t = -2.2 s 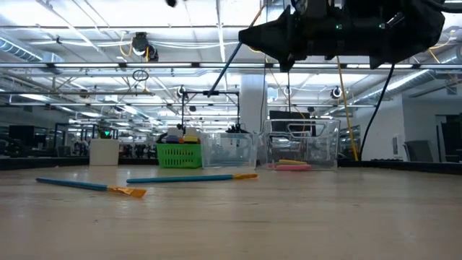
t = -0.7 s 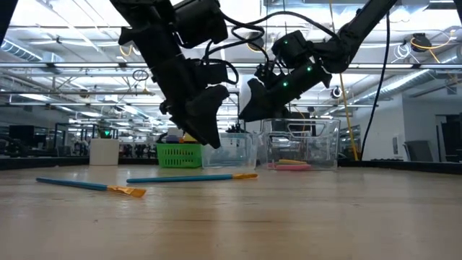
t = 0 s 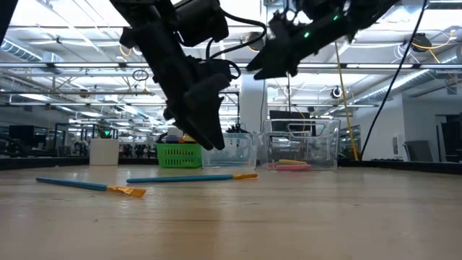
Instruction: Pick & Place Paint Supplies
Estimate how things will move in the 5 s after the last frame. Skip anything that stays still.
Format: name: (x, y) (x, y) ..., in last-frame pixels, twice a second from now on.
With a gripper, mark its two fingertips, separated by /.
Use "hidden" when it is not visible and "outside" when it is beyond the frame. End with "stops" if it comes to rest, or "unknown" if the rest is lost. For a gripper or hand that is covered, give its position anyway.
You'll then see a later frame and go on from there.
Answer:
blue paintbrush with orange bristles: (193, 178) (193, 178) (193, 178) (212, 146) (262, 127) (298, 176) (298, 176) (298, 176) (296, 174) (305, 175) (300, 145)
robot's left gripper: (212, 147)/(223, 146) (249, 158)/(262, 156) (244, 182)/(254, 184) (249, 171)/(249, 171) outside (255, 21)/(255, 21) (261, 72)/(262, 71) (266, 66)/(267, 65) stops
robot's right gripper: (253, 72)/(260, 79) (276, 57)/(279, 69) (279, 51)/(281, 64) (279, 51)/(282, 65) (284, 62)/(286, 74) (299, 75)/(296, 85) (360, 133)/(346, 133) (365, 174)/(358, 171) (377, 185)/(375, 184) (372, 176)/(372, 176) (350, 125)/(350, 125)

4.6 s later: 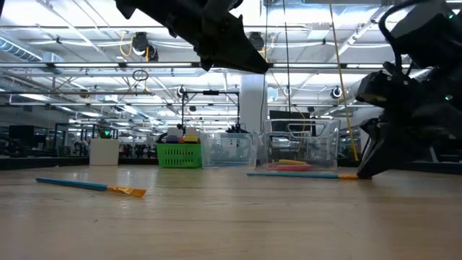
blue paintbrush with orange bristles: (308, 176) (298, 138) (284, 104) (270, 74) (260, 37) (256, 21) (257, 21) hidden hidden (231, 139) (228, 142)
robot's left gripper: (265, 67)/(267, 66) (268, 62)/(270, 60) (263, 24)/(274, 4) (213, 23)/outside (210, 34)/(216, 5) (253, 15)/outside (258, 19)/(266, 4) (259, 20)/(260, 17) (227, 37)/(228, 36) (229, 108)/(230, 107) (229, 124)/(233, 123)
robot's right gripper: (366, 164)/(366, 164) (348, 121)/(348, 121) (339, 111)/(339, 111) (314, 91)/(314, 91) (296, 49)/(296, 49) (297, 47)/(297, 47) (297, 48)/(297, 48) (297, 48)/(297, 48) (298, 49)/(297, 52) (297, 52)/(297, 57) (298, 53)/(297, 57)

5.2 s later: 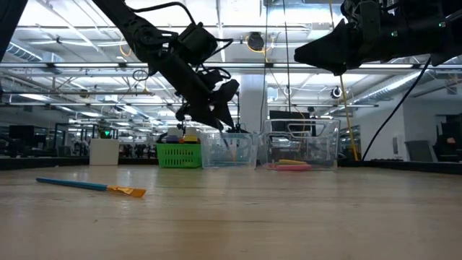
blue paintbrush with orange bristles: (226, 144) (217, 146) (225, 163) stops
blue paintbrush with wide orange bristles: (92, 186) (92, 186) (92, 186) (92, 186) (92, 186) (92, 186) (92, 186) (92, 186) (92, 186) (91, 186) (69, 188)
robot's left gripper: (224, 128)/(233, 125) (233, 111)/(248, 104) (249, 82)/(263, 75) (201, 118)/(203, 111) (175, 141)/(131, 133) (157, 183)/(106, 184) (139, 221)/(103, 228) (134, 219)/(111, 222) (108, 218)/(56, 225) (95, 221)/(71, 224) (85, 223)/(77, 224)

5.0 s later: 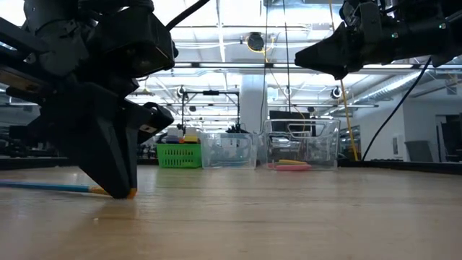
blue paintbrush with wide orange bristles: (66, 188) (140, 119) (214, 51) (243, 43) (247, 64) (238, 78) (232, 105) (229, 148) (228, 163) stops
robot's left gripper: (85, 223)/(78, 224) (144, 184)/(143, 184) outside outside (276, 21)/(276, 21) (262, 46)/(262, 46) (251, 72)/(251, 72) (245, 94)/(247, 93) (229, 73)/(239, 67) (196, 9)/outside (151, 69)/(146, 54)
robot's right gripper: (298, 57)/(298, 61) (298, 57)/(298, 61) (297, 52)/(297, 58) (289, 51)/(289, 60) (267, 45)/(268, 54) (267, 62)/(269, 68) (267, 66)/(270, 72) (268, 70)/(270, 75) stops

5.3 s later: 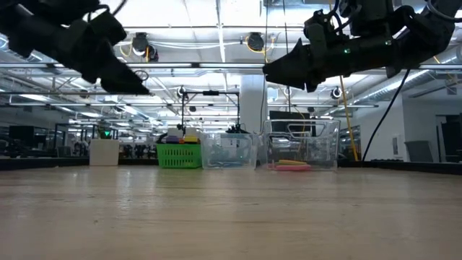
robot's left gripper: (150, 92)/(143, 82) (131, 71)/(128, 61) (126, 83)/(124, 74) stops
robot's right gripper: (269, 71)/(271, 78) (270, 71)/(273, 78) (305, 37)/(304, 47) (339, 36)/(335, 44) (344, 57)/(342, 62) (351, 54)/(348, 61) (354, 67)/(351, 71) (364, 62)/(355, 67) stops

